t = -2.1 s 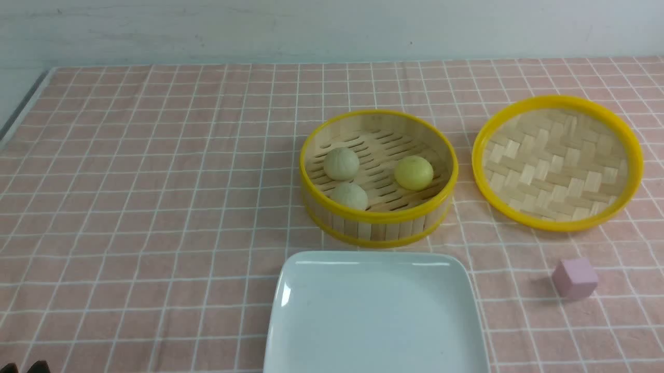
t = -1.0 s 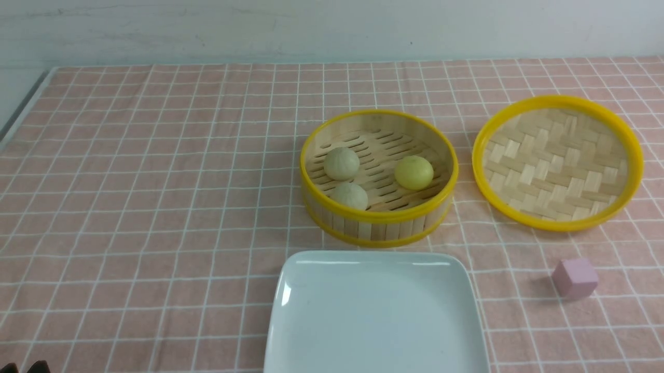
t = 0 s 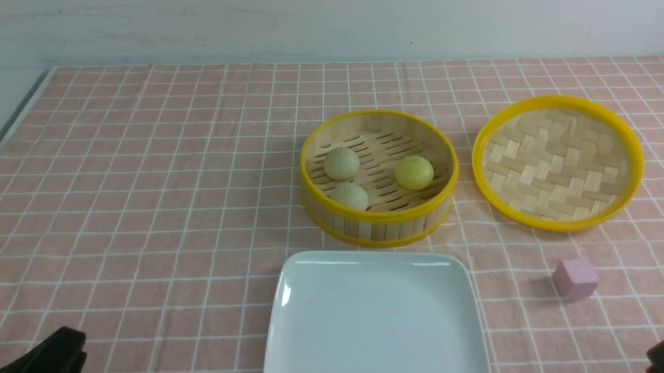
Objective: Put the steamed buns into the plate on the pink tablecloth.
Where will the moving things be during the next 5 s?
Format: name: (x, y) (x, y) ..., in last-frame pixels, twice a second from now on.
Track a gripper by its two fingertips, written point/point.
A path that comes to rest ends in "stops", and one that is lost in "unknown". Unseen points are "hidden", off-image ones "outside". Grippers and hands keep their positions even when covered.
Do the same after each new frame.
yellow steamed bun: (414, 173) (414, 173) (414, 173) (413, 174) (412, 176) (441, 260) (428, 321) stops
white steamed bun: (349, 199) (349, 199) (349, 199) (349, 199) (349, 199) (349, 199) (349, 199) (349, 199) (349, 199) (349, 198) (349, 179)
robot's left gripper: (72, 353)/(72, 337) (56, 323)/(60, 318) outside (95, 368)/(101, 365) (93, 366)/(103, 360) (92, 372)/(105, 364) (89, 371)/(104, 362) outside (251, 245)/(253, 245) (346, 174)/(373, 177) (356, 189)/(359, 190)
robot's right gripper: (653, 351)/(652, 368) outside (488, 274)/(490, 273) (409, 166)/(428, 161) (409, 170)/(411, 169) (443, 229)/(445, 228) (408, 310)/(439, 297) (648, 263)/(648, 263) outside outside outside

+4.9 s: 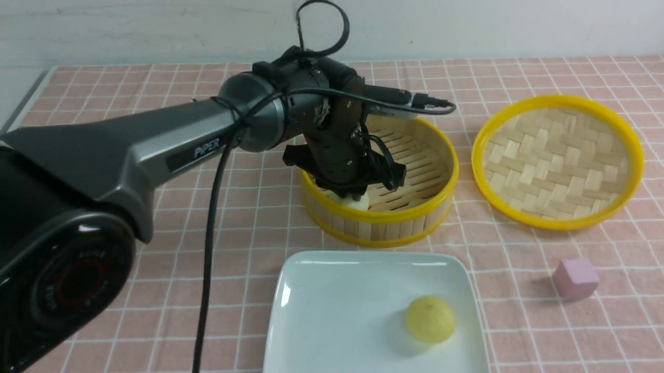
white steamed bun: (351, 198) (340, 105) (312, 274) (334, 305) (338, 311) (338, 311) (338, 311) (338, 311) hidden hidden (338, 311)
white steamed bun: hidden (341, 164) (341, 164) hidden (341, 164) (342, 164) (351, 148) (376, 149) (354, 366) (369, 372) (369, 372)
robot's left gripper: (349, 191)/(360, 193) (341, 89)/(343, 89) (310, 252)/(312, 252) (329, 284)/(353, 284) (347, 156)/(358, 155) (336, 142)/(347, 141) (340, 161)/(344, 161) (387, 86)/(389, 86) outside (366, 339)/(398, 346) (345, 226)/(364, 233)

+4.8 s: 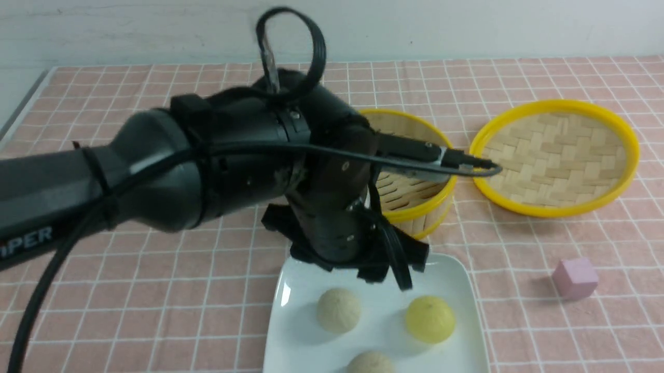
robot's left gripper: (336, 265)/(374, 276) (363, 207)/(363, 207) (371, 199)/(371, 199) (359, 187)/(361, 187) (358, 188)/(361, 189) (301, 141)/(305, 143) (105, 168)/(109, 168) (237, 205)/(239, 206) (228, 227)/(233, 229) (205, 267)/(211, 270) (53, 311)/(62, 310)
robot's right gripper: outside outside (657, 322)/(657, 321) (657, 321)/(658, 320) outside outside outside stops

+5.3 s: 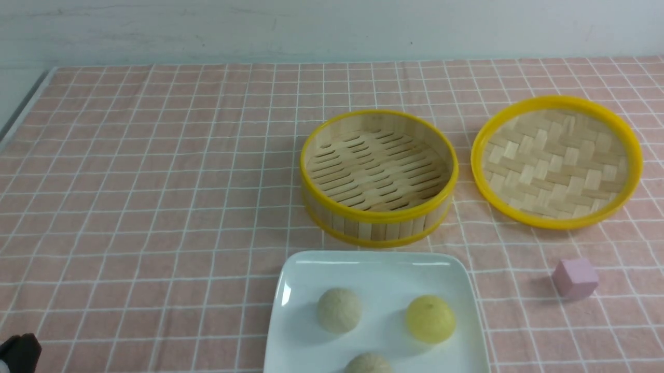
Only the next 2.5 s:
robot's left gripper: (20, 344)/(30, 343) (11, 368)/(22, 366) outside stops

